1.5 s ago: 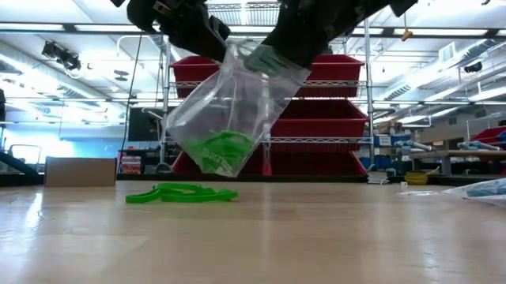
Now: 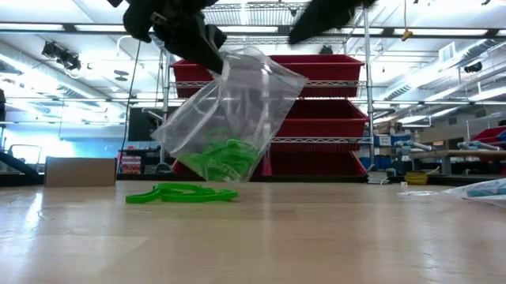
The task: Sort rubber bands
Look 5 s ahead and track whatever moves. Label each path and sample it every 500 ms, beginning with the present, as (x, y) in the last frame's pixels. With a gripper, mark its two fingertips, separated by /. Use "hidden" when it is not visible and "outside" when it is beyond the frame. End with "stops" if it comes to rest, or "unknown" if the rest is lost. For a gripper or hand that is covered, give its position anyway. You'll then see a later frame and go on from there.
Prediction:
clear plastic zipper bag: (231, 117) (226, 123) (220, 129) (215, 136) (213, 137) (213, 136) (213, 134) (220, 128) (228, 120) (233, 115) (228, 120)
green rubber band: (223, 145) (218, 153) (213, 160) (209, 167) (207, 168) (205, 166) (205, 165) (211, 160) (219, 154) (225, 149) (217, 153)
green rubber band: (204, 193) (215, 192) (225, 192) (236, 191) (286, 100) (315, 134) (286, 101) (269, 85) (256, 73) (251, 96) (250, 132)
green rubber band: (182, 189) (192, 189) (202, 188) (212, 188) (261, 110) (302, 180) (290, 196) stops
robot's left gripper: (228, 71)/(228, 71) (217, 90)/(216, 90) (209, 97)/(208, 97) (209, 98)/(208, 97) (208, 97)/(207, 97) (207, 94)/(207, 94) (207, 93)/(206, 93) (208, 91)/(208, 91) (222, 79)/(221, 79) (228, 73)/(227, 73) (223, 78)/(222, 78)
robot's right gripper: (291, 36)/(289, 42) (274, 121)/(274, 124) (217, 203)/(220, 201) (260, 185)/(260, 185) (285, 70)/(285, 70) (316, 131)/(316, 131) (278, 83)/(278, 83) (262, 60)/(262, 60) (258, 62)/(258, 62) (261, 65)/(262, 66) (267, 52)/(270, 57)

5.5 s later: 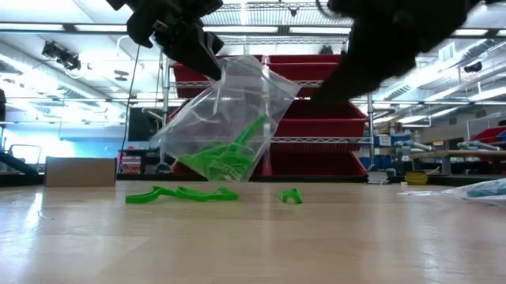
green rubber band: (290, 196) (290, 196) (276, 110) (261, 25) (256, 32) (251, 37) (250, 42) (253, 49) (260, 70) (261, 86) (262, 103)
robot's right gripper: (313, 102)/(312, 106) (285, 227)/(286, 222) (290, 172)/(290, 172) outside (246, 35)/(246, 35) (241, 9)/(241, 9) (242, 17)/(242, 17) (242, 17)/(242, 17) (248, 50)/(248, 50) (257, 77)/(257, 78) (264, 86)/(265, 94)

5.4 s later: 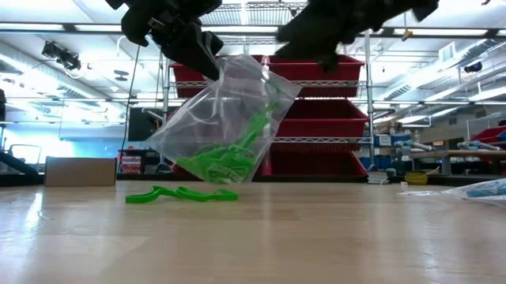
clear plastic zipper bag: (226, 121) (220, 124) (214, 123) (203, 114) (174, 125) (149, 144) (146, 148) (159, 145) (176, 132) (193, 118) (201, 119)
green rubber band: (213, 156) (205, 158) (197, 157) (189, 147) (155, 160) (124, 176) (120, 178) (130, 177) (152, 168) (176, 157) (188, 160)
green rubber band: (250, 134) (238, 142) (227, 144) (218, 132) (189, 141) (172, 153) (175, 156) (179, 152) (191, 145) (204, 137) (214, 144)
green rubber band: (263, 117) (251, 125) (241, 127) (230, 114) (204, 117) (188, 129) (188, 136) (193, 132) (202, 124) (211, 115) (215, 123)
green rubber band: (206, 194) (206, 194) (206, 194) (205, 194) (199, 189) (204, 140) (212, 72) (220, 73) (218, 77) (214, 80) (201, 122)
green rubber band: (153, 195) (153, 195) (153, 195) (153, 195) (153, 195) (152, 196) (150, 197) (153, 197) (167, 196) (185, 195) (192, 195)
robot's left gripper: (221, 79)/(221, 78) (223, 77)/(222, 77) (220, 86)/(220, 86) (209, 73)/(209, 73) (176, 93)/(176, 92) (159, 105)/(158, 104) (157, 118)/(156, 117) (166, 110)/(165, 110) (185, 90)/(185, 90) (201, 71)/(200, 70) (202, 77)/(201, 77)
robot's right gripper: (275, 43)/(275, 56) (281, 68)/(278, 81) (241, 184)/(242, 188) (238, 197)/(238, 197) (218, 220)/(218, 219) (209, 134)/(209, 134) (218, 36)/(218, 36) (224, 73)/(224, 73) (225, 71)/(225, 71) (223, 64)/(223, 64) (233, 72)/(236, 79)

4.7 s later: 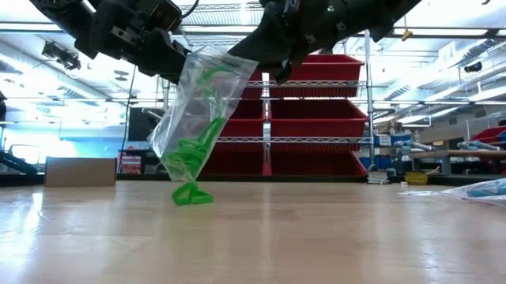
clear plastic zipper bag: (200, 112) (202, 123) (180, 147) (177, 148) (178, 146) (179, 144) (189, 142) (195, 145) (188, 143) (185, 142) (191, 139)
green rubber band: (185, 153) (190, 164) (161, 178) (158, 178) (157, 178) (155, 177) (172, 175) (182, 177) (170, 178) (168, 180) (180, 173)
green rubber band: (210, 134) (217, 150) (201, 163) (202, 164) (198, 163) (193, 161) (207, 161) (215, 161) hidden hidden (210, 164)
green rubber band: (215, 112) (215, 131) (209, 142) (212, 143) (210, 141) (207, 138) (221, 136) (228, 139) hidden hidden hidden
green rubber band: (212, 80) (195, 150) (182, 167) (182, 168) (176, 168) (169, 168) (188, 167) (199, 168) (183, 175) (182, 178) (193, 170)
green rubber band: (192, 195) (192, 195) (194, 194) (194, 195) (183, 140) (172, 82) (105, 180) (92, 200) stops
robot's left gripper: (201, 70)/(201, 70) (201, 82)/(200, 82) (184, 110)/(183, 109) (182, 111)/(181, 111) (183, 109)/(182, 109) (183, 108)/(182, 107) (190, 97)/(189, 97) (193, 107)/(193, 107) (195, 106)/(194, 106) (194, 107)/(194, 107) (196, 116)/(196, 116)
robot's right gripper: (223, 63)/(223, 66) (245, 52)/(246, 59) (217, 159)/(216, 161) (200, 185)/(201, 184) (194, 213)/(194, 212) (212, 80)/(212, 80) (206, 33)/(206, 33) (172, 82)/(173, 89) (136, 154)/(140, 162) (129, 172)/(137, 176) (99, 169)/(116, 167)

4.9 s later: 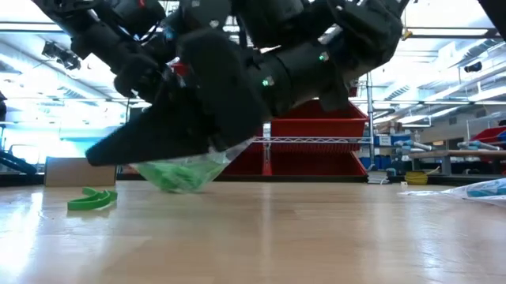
clear plastic zipper bag: (190, 139) (196, 139) (195, 140) (193, 142) (191, 150) (179, 148) (177, 147) (179, 134) (209, 103) (216, 105) (198, 107)
green rubber band: (179, 173) (187, 176) (191, 176) (189, 177) (183, 177) (168, 180) (163, 181) (158, 178) (198, 151) (208, 153) (179, 156)
green rubber band: (209, 164) (215, 166) (215, 165) (215, 165) (215, 166) (210, 165) (207, 164) (206, 153) (223, 133) (236, 129) (204, 144)
green rubber band: hidden hidden (225, 153) (226, 152) (228, 154) (225, 148) (225, 145) (218, 126) (232, 106) (243, 100) (218, 114)
green rubber band: (191, 170) (198, 174) (202, 171) (201, 171) (199, 172) (188, 172) (185, 172) (180, 164) (207, 142) (219, 142) (191, 145)
green rubber band: (92, 200) (92, 200) (92, 200) (88, 192) (153, 101) (222, 67) (222, 74) (210, 73) (210, 55) (221, 81) (188, 115)
robot's left gripper: (195, 115)/(195, 115) (196, 116)/(196, 116) (195, 115)/(195, 115) (194, 116)/(193, 116) (189, 119)/(188, 119) (179, 112)/(178, 111) (178, 107)/(177, 107) (176, 87)/(175, 87) (203, 51)/(202, 50) (202, 52)/(201, 52) (201, 55)/(200, 55)
robot's right gripper: (96, 160)/(112, 160) (112, 178)/(126, 176) (64, 212)/(88, 205) (91, 213)/(91, 213) (155, 111)/(155, 111) (225, 63)/(225, 63) (221, 74)/(221, 74) (220, 67)/(220, 67) (212, 55)/(212, 55) (231, 66)/(232, 75) (247, 12)/(248, 28)

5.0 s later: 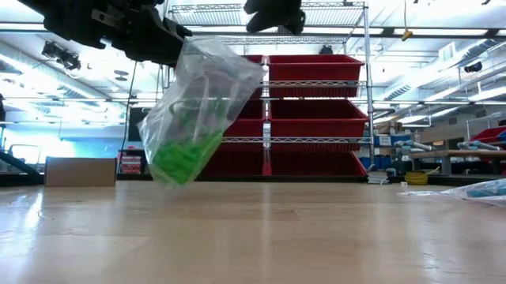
clear plastic zipper bag: (198, 107) (211, 86) (227, 69) (246, 60) (251, 63) (259, 57) (261, 59) (261, 63) (261, 69) stops
green rubber band: (179, 156) (194, 132) (213, 111) (237, 96) (242, 96) (253, 91) (256, 93) (256, 97) (259, 103) (248, 102) (251, 100)
green rubber band: (204, 144) (218, 118) (235, 96) (258, 80) (260, 84) (273, 76) (277, 79) (278, 85) (283, 87) (272, 92) (276, 89)
green rubber band: (218, 114) (231, 93) (247, 75) (266, 60) (267, 67) (278, 57) (283, 61) (286, 69) (291, 73) (280, 80) (284, 76)
green rubber band: (191, 145) (205, 121) (223, 102) (245, 88) (249, 90) (263, 83) (267, 86) (267, 92) (272, 96) (259, 96) (263, 95)
green rubber band: (188, 115) (202, 97) (219, 81) (242, 67) (248, 72) (264, 65) (268, 70) (269, 79) (275, 83) (262, 83) (265, 82)
robot's left gripper: (201, 55)/(200, 55) (213, 34)/(213, 33) (226, 9)/(226, 8) (241, 12)/(241, 12) (252, 29)/(252, 29) (253, 22)/(253, 22) (254, 22)/(254, 22) (253, 24)/(253, 24) (251, 32)/(251, 32) stops
robot's right gripper: (247, 12)/(248, 28) (262, 58)/(268, 67) (313, 53)/(317, 58) (281, 42)/(283, 48) (278, 63)/(278, 68) (289, 48)/(289, 53) (296, 55)/(294, 62) (293, 62)/(294, 66) (300, 63)/(301, 67) (305, 65)/(305, 69) (302, 53)/(302, 57)

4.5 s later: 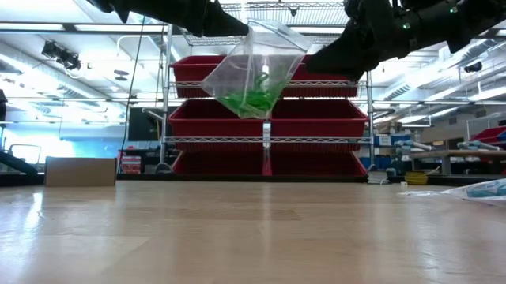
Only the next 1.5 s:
green rubber band: (248, 102) (251, 100) (255, 99) (258, 98)
green rubber band: (272, 92) (276, 89) (280, 87) (285, 84)
green rubber band: (280, 80) (284, 76) (288, 72) (292, 68)
green rubber band: (259, 96) (263, 95) (267, 93) (270, 92)
green rubber band: (262, 83) (265, 82) (269, 80) (273, 79)
robot's right gripper: (305, 65)/(305, 69) (302, 53)/(302, 57) (299, 45)/(299, 50) (298, 40)/(298, 45)

